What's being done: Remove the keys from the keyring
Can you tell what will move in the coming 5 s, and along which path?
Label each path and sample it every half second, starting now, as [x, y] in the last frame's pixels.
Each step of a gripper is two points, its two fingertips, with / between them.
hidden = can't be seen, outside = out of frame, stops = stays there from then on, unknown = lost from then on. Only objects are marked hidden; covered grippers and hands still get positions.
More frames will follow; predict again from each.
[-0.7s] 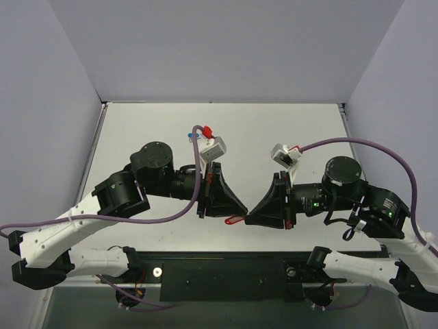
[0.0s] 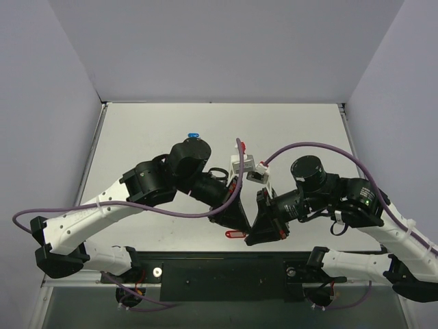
red key tag with ring: [235, 234] [235, 212] [232, 191] [227, 179] [210, 176] [202, 180] [212, 182] [220, 184] stops
robot's left gripper: [251, 232]/[251, 232] [248, 206]/[248, 206] [235, 179]/[235, 179] [226, 167]/[226, 167] [210, 161]/[210, 161] [200, 172]/[201, 172] [190, 159]/[211, 158] [163, 174]/[185, 174] [146, 187]/[169, 187] [139, 187]/[162, 187] [139, 188]/[163, 188]
robot's right gripper: [244, 239]/[244, 239] [244, 214]/[244, 214] [246, 189]/[246, 189] [248, 187]/[248, 187] [273, 192]/[273, 192] [277, 199]/[277, 199] [272, 198]/[272, 198] [262, 183]/[262, 183] [231, 168]/[231, 168] [207, 160]/[214, 160] [206, 149]/[219, 151]

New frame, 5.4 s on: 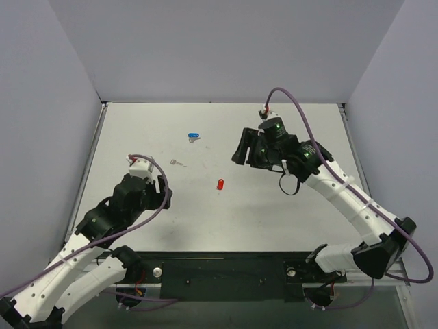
red key tag with ring: [220, 184] [220, 184] hidden hidden [216, 184] hidden hidden hidden hidden [194, 166] [184, 163]
robot's left gripper: [151, 190]/[172, 191] [179, 192]/[194, 193] [214, 188]/[226, 189] [226, 186]/[237, 187] [204, 176]/[214, 176] [201, 186]/[215, 189] [204, 188]/[217, 191] [212, 188]/[223, 190] [215, 189]/[217, 189] [200, 177]/[200, 177] [176, 158]/[185, 158]
robot's right gripper: [235, 158]/[248, 160] [256, 184]/[269, 186] [268, 191]/[280, 194] [273, 197]/[286, 199] stops

